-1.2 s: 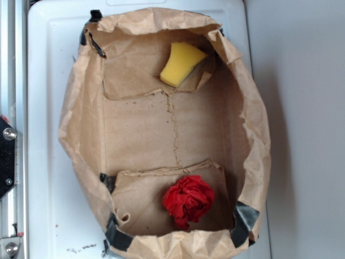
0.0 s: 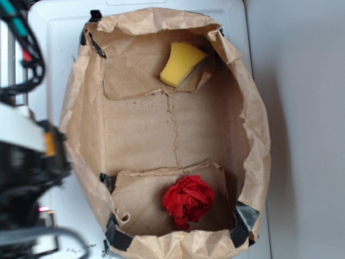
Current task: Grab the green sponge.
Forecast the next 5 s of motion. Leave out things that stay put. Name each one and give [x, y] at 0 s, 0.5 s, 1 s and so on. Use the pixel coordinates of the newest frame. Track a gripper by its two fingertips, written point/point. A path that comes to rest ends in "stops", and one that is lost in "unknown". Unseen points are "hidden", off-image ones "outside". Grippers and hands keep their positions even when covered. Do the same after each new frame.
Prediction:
black robot gripper: [42, 221]/[39, 132] [102, 205]/[94, 118] [162, 189]/[148, 104] [211, 170]/[198, 94] [223, 158]/[210, 90] [227, 154]/[216, 88] [227, 153]/[217, 87] [227, 153]/[218, 87] [232, 153]/[221, 78] [227, 120]/[200, 43] [193, 113]/[165, 33]

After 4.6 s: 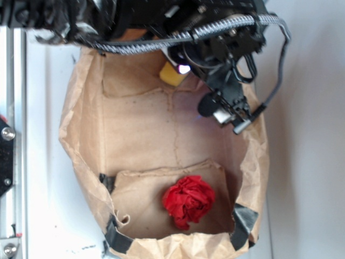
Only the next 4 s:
yellow and green sponge: [182, 64] hidden [182, 64] [183, 64] [185, 64] [188, 65] [187, 66] [177, 66] [159, 81]
black robot gripper: [226, 113]/[196, 36] [193, 112]/[166, 33] [195, 104]/[169, 33] [199, 100]/[174, 34] [204, 98]/[181, 37] [203, 97]/[183, 41] [195, 90]/[181, 48] [178, 86]/[168, 53] [157, 104]/[146, 67]

